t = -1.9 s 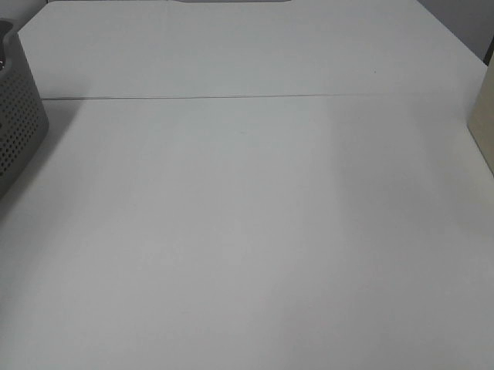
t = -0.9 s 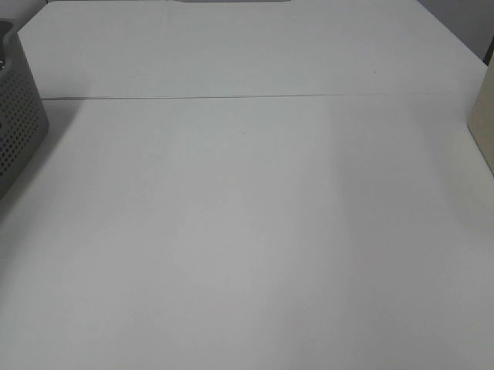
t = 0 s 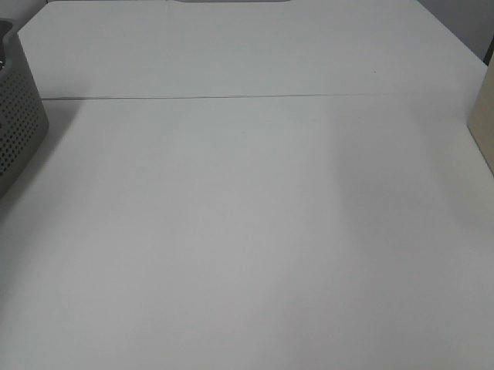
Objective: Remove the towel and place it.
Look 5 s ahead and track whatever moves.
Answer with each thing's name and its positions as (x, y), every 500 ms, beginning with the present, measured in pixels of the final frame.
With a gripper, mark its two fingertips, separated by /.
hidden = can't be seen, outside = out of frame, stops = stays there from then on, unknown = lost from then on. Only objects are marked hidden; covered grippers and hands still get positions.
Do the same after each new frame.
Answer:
dark navy towel: hidden hidden hidden (60, 61) (91, 82) (108, 77) (108, 82) (108, 82) (95, 67) (78, 49) (158, 55)
right gripper: outside outside outside outside (308, 109)/(326, 77) (194, 111)/(209, 80) (147, 129)/(170, 108) (163, 126)/(170, 116) outside outside outside

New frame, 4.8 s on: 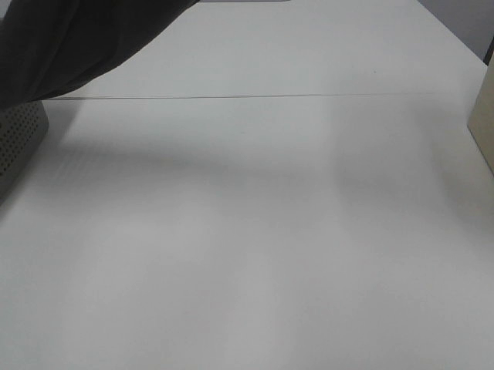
dark navy towel: (68, 39) (292, 80) (257, 77) (218, 74) (230, 79) (227, 74) (233, 51) (253, 52) (246, 54) (241, 54) (231, 51)

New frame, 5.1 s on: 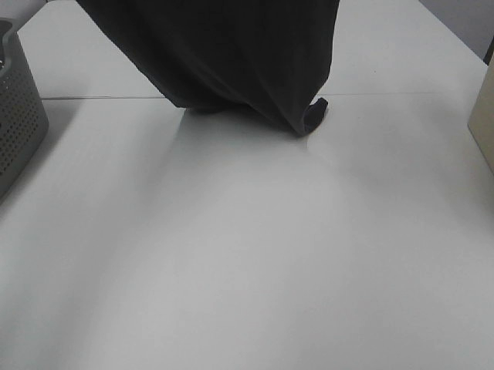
dark navy towel: (228, 51) (232, 95) (236, 139) (240, 185) (241, 236) (242, 256) (242, 269) stops
left gripper: outside outside outside (41, 217)/(47, 210) (26, 324)/(32, 316) outside outside outside outside outside outside
right gripper: outside outside outside (427, 171)/(432, 179) (437, 270)/(443, 277) outside outside outside outside outside outside

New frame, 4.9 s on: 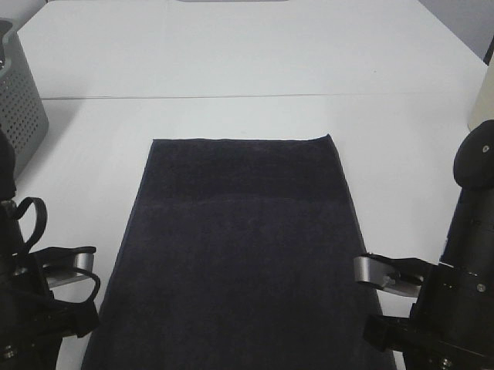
left gripper: outside outside outside outside outside outside (120, 170)/(164, 180) (115, 162)/(159, 166) (108, 151)/(151, 147) (102, 141)/(144, 128) (125, 148)/(166, 135)
right gripper: outside outside outside outside outside outside (373, 153)/(425, 165) (365, 147)/(413, 160) (355, 138)/(397, 153) (345, 129)/(382, 147) (336, 134)/(372, 149)

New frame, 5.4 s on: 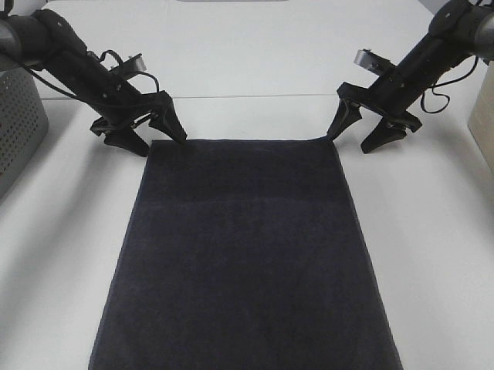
dark navy towel: (243, 267) (243, 266) (243, 266) (243, 265) (244, 252) (244, 238) (244, 236) (244, 239) (243, 244) stops
left gripper: (146, 155)/(184, 143) (156, 156)/(194, 148) (169, 157)/(183, 154) (167, 157)/(174, 156) (167, 121)/(174, 119) (169, 83)/(176, 80) (172, 85)/(179, 82) (175, 95)/(182, 92) (177, 94)/(185, 91) (176, 99)/(192, 92) (117, 70)/(159, 80)
right gripper: (330, 139)/(364, 151) (302, 143)/(329, 145) (306, 148)/(315, 146) (309, 148)/(316, 145) (306, 108)/(312, 106) (301, 65)/(308, 65) (299, 61)/(306, 62) (297, 70)/(304, 71) (294, 81)/(302, 82) (285, 83)/(301, 82) (303, 62)/(342, 59)

